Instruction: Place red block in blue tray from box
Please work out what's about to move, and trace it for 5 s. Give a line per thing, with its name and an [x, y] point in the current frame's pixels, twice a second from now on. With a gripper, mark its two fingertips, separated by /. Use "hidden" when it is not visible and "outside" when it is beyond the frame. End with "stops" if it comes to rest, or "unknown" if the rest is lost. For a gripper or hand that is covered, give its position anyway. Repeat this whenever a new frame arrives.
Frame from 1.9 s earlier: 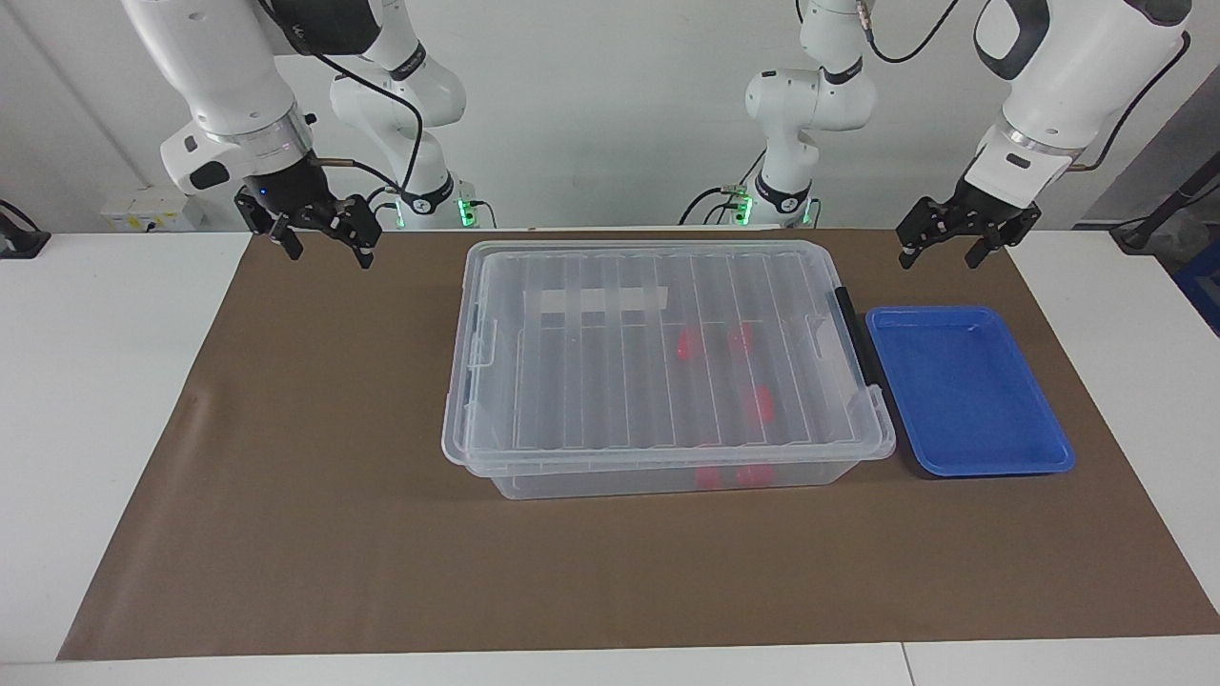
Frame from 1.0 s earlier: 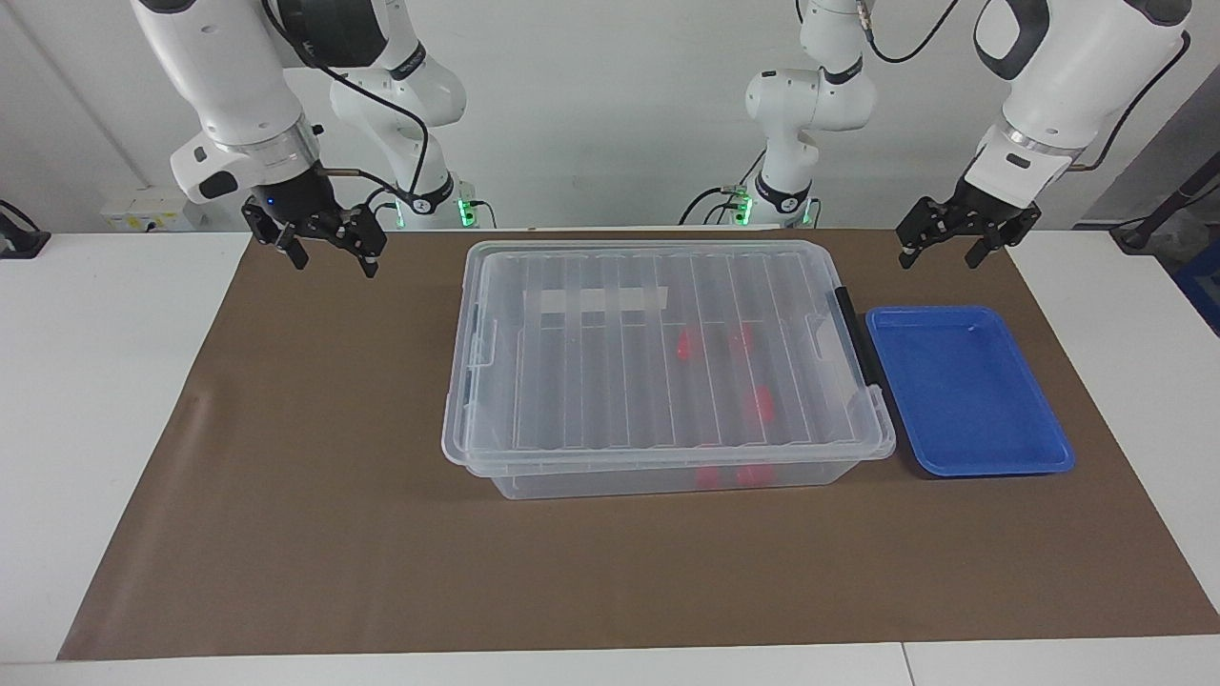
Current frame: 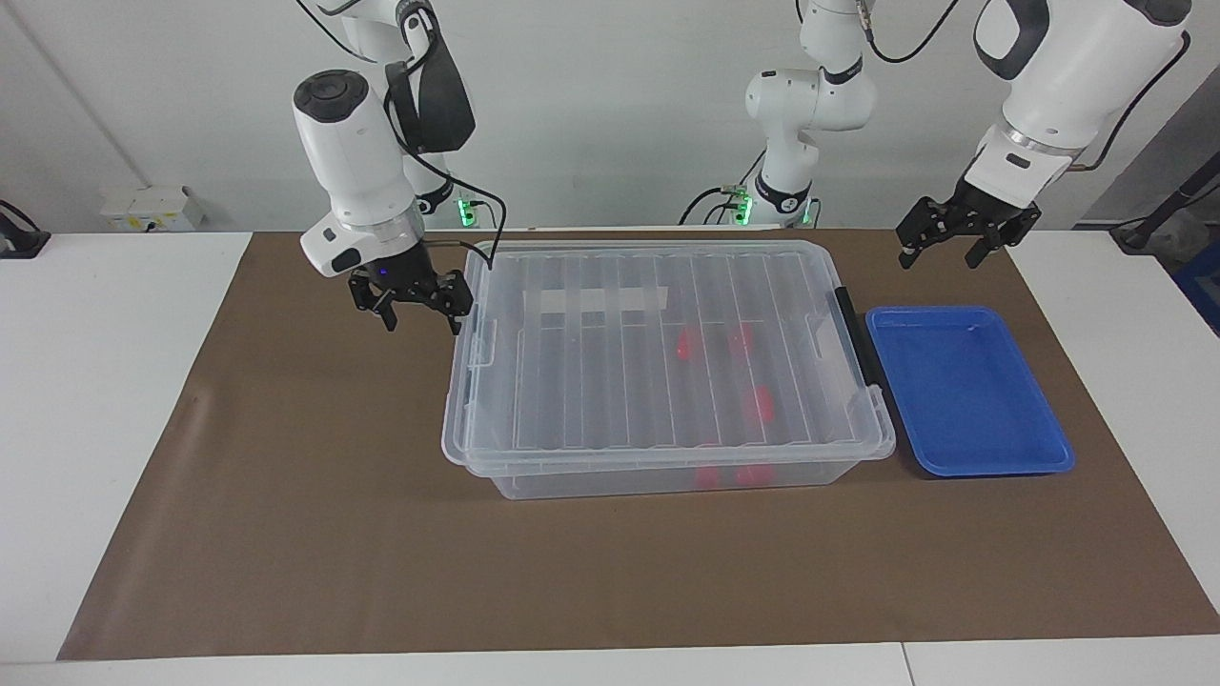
clear plastic lid: [658, 353] [658, 353] [656, 353] [629, 353] [578, 353] [528, 354] [506, 354] stops
robot's right gripper: [396, 327]/[455, 331] [423, 342]/[482, 343] [413, 344]/[471, 347] [380, 347]/[437, 353] [336, 340]/[392, 347] [287, 337]/[342, 345] [268, 335]/[323, 344] [265, 335]/[321, 344] [281, 323]/[340, 329] [289, 299]/[353, 305] [275, 275]/[342, 282]

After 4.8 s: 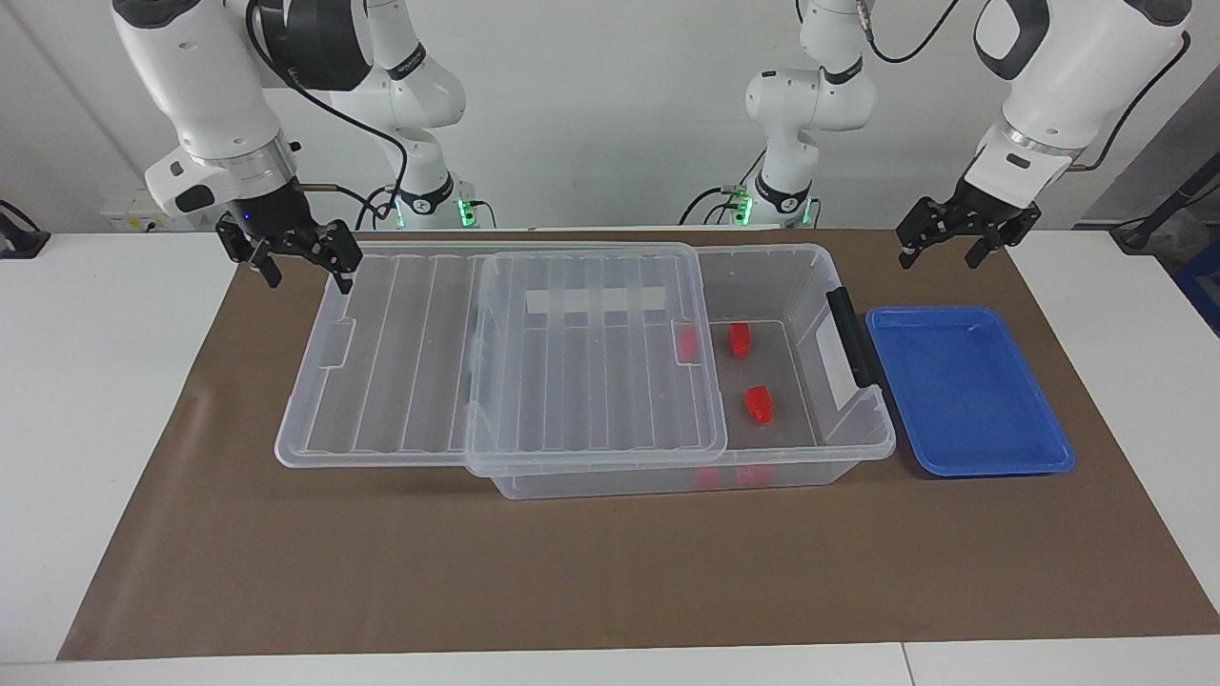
robot's left gripper: [909, 263]/[971, 262] [909, 263]/[971, 262] [905, 263]/[967, 262] [808, 299]/[864, 288] [762, 341]/[815, 332] [747, 374]/[796, 364] [739, 401]/[785, 390] [737, 409]/[784, 398] [739, 412]/[778, 402] [749, 412]/[766, 408] [759, 399]/[777, 394]
robot's right gripper: [278, 282]/[345, 289] [263, 258]/[331, 266] [261, 249]/[329, 257] stops

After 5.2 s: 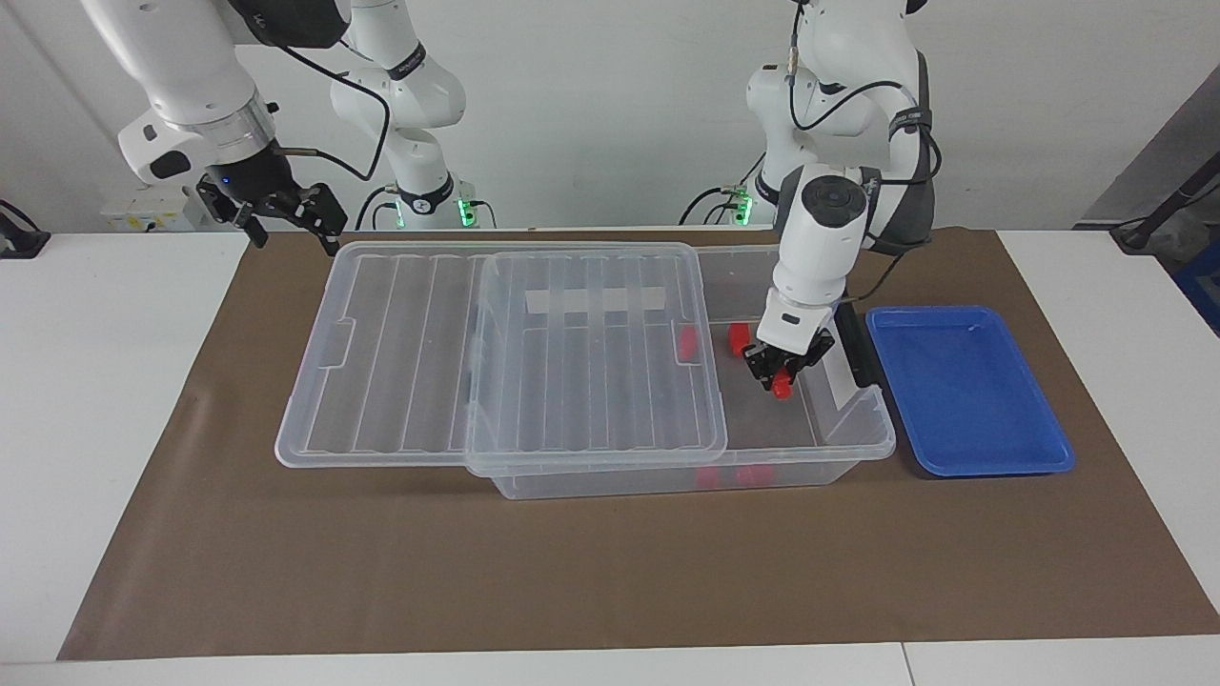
clear plastic lid: [503, 354] [503, 354] [503, 354] [503, 354] [503, 354] [503, 354] [511, 354] [538, 353] [583, 353] [621, 353] [646, 353]
red block: [782, 381] [828, 321] [963, 295] [998, 324] [1007, 367] [991, 396] [972, 411] [961, 414] stops
robot's left gripper: [768, 386]/[786, 381] [813, 323]/[835, 319] [960, 286]/[984, 287] [987, 332]/[1011, 334] [998, 368]/[1019, 368] [968, 405]/[987, 402] [963, 410]/[981, 407] [946, 417]/[964, 415] [938, 418]/[966, 414] [941, 393]/[993, 387] [952, 293]/[1009, 290]
robot's right gripper: [265, 242]/[332, 250] [265, 242]/[332, 250] [259, 249]/[324, 257] [254, 290]/[266, 293] [256, 320]/[257, 320] [274, 336]/[275, 336] [305, 346]/[305, 346] [337, 347]/[337, 347] [383, 344]/[384, 344] [423, 337]/[424, 337] [443, 332]/[443, 331]

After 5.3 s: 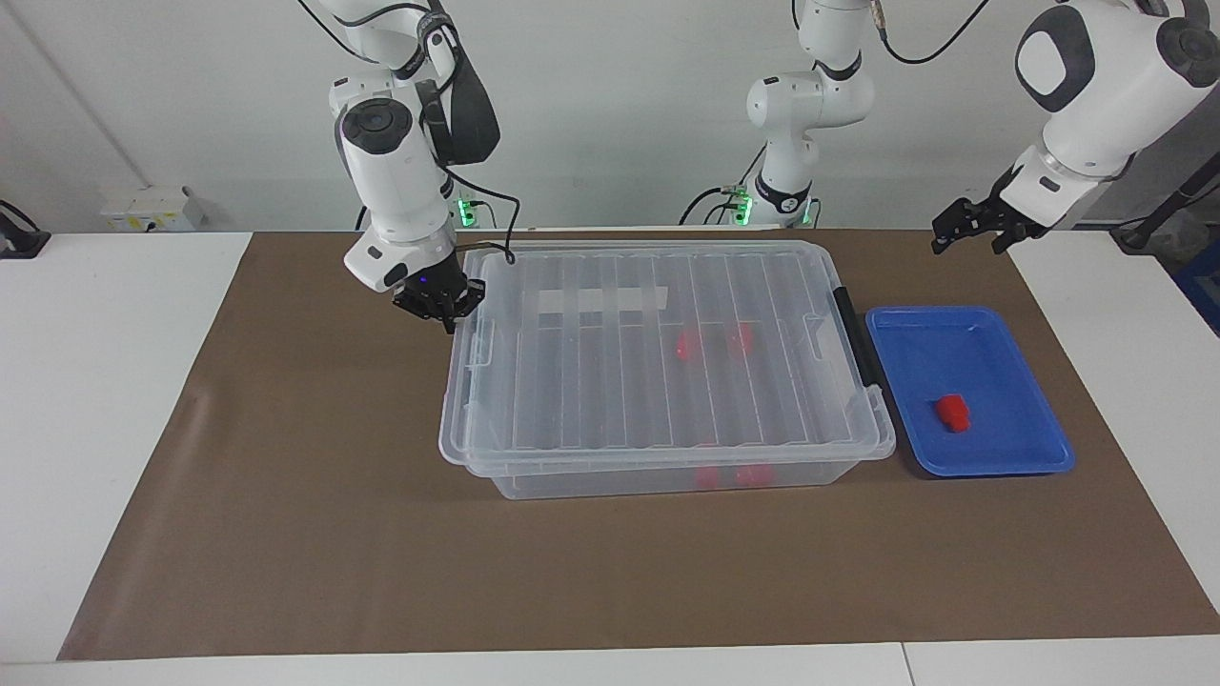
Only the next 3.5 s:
robot's left gripper: [940, 247]/[996, 246] [868, 204]/[929, 200] [853, 212]/[915, 207] [850, 218]/[913, 213] [851, 220]/[914, 216] [859, 231]/[920, 226] [839, 255]/[901, 252] [846, 243]/[909, 241]
robot's right gripper: [452, 329]/[453, 329] [464, 326]/[465, 326] [449, 323]/[450, 323] [427, 320]/[429, 320] [343, 303]/[389, 306] [283, 259]/[348, 268] [261, 247]/[326, 258] [260, 247]/[325, 259]

